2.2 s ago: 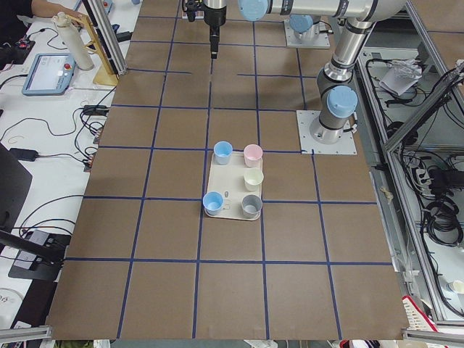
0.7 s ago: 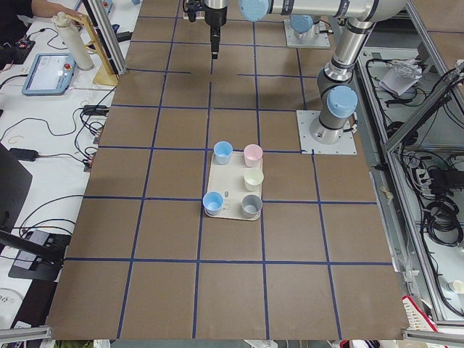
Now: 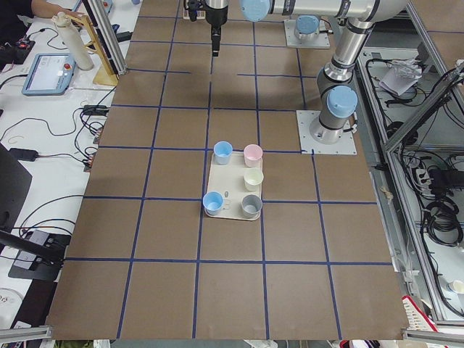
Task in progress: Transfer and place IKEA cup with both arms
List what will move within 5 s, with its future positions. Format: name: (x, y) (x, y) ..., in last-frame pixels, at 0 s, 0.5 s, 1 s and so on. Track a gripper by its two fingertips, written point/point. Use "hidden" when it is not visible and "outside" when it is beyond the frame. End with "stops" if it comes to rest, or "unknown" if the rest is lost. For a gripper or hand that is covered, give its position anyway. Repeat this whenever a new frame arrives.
robot's left gripper: (215, 57)/(215, 42) (220, 58)/(219, 39) (220, 63)/(217, 41) (214, 46)/(209, 25) (211, 35)/(205, 16) (205, 41)/(200, 24) (206, 43)/(200, 26) (208, 40)/(202, 23) (205, 36)/(200, 20) (205, 34)/(200, 18) (206, 31)/(202, 16)
robot's right gripper: outside outside outside/(202, 0) (201, 2)/(201, 6) (202, 3)/(202, 10) stops

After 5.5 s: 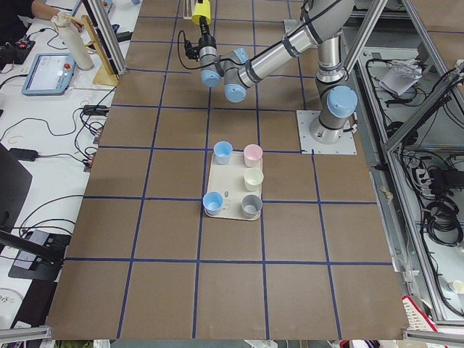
yellow cup: (202, 12) (203, 11) (203, 10) (202, 24) (199, 45) (196, 62) (199, 89) (208, 126) (215, 159) (216, 169) (218, 176)
robot's left gripper: (206, 27)/(202, 14) (205, 22)/(204, 16) (204, 18)/(204, 18) (205, 20)/(205, 20) (202, 50)/(202, 50) (199, 80)/(199, 80) (198, 95)/(198, 94) (203, 124)/(203, 124) (213, 164)/(213, 163) (215, 179)/(215, 178) (215, 183)/(216, 182)
robot's right gripper: (201, 5)/(201, 13) (201, 5)/(201, 13) (200, 1)/(200, 13) outside/(200, 12) outside/(199, 11) (199, 8)/(200, 14) (201, 13)/(202, 9) (202, 11)/(203, 3) (201, 7)/outside stops

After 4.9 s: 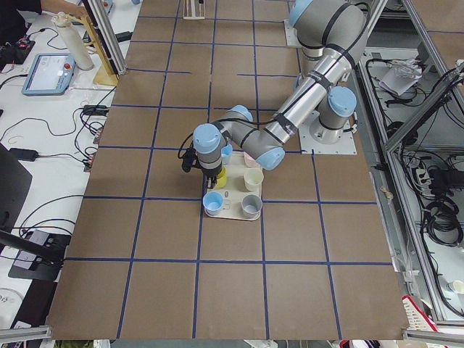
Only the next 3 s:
robot's left gripper: (216, 182)/(216, 182) (216, 182)/(216, 181) (217, 183)/(217, 179) (214, 181)/(217, 162) (209, 132)/(210, 113) (215, 75)/(212, 60) (217, 59)/(215, 44)
robot's right gripper: (201, 5)/outside (202, 4)/outside (202, 4)/outside (202, 5)/outside (204, 4)/outside outside outside

